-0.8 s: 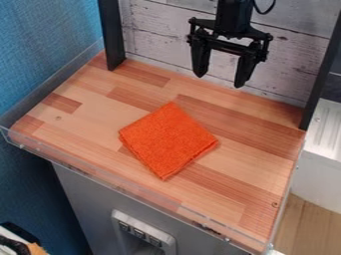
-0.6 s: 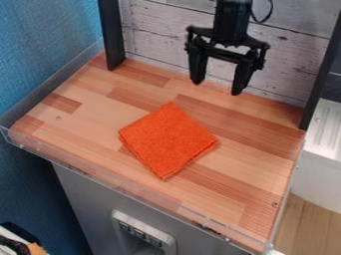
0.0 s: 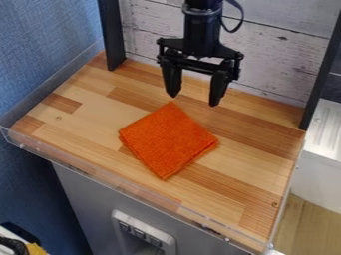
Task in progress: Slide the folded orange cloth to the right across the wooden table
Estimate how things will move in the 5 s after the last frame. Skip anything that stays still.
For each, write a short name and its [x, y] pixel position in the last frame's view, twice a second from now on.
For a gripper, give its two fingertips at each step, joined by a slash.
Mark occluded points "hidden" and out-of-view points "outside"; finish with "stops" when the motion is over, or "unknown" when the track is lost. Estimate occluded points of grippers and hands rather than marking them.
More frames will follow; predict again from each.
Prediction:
folded orange cloth: [168, 139] [168, 139] [168, 139] [168, 139] [168, 138] [180, 131] [192, 125] [198, 124] [203, 124] [207, 126] [209, 127]
black robot gripper: [173, 97]/[213, 106] [166, 104]/[202, 111] [176, 120]/[185, 121] [179, 139]/[186, 140] [178, 151]/[184, 152] [190, 145]/[197, 146] [203, 138]/[209, 139] [208, 138]/[214, 139] [213, 139]/[218, 141] [213, 139]/[230, 145] [213, 139]/[237, 147]

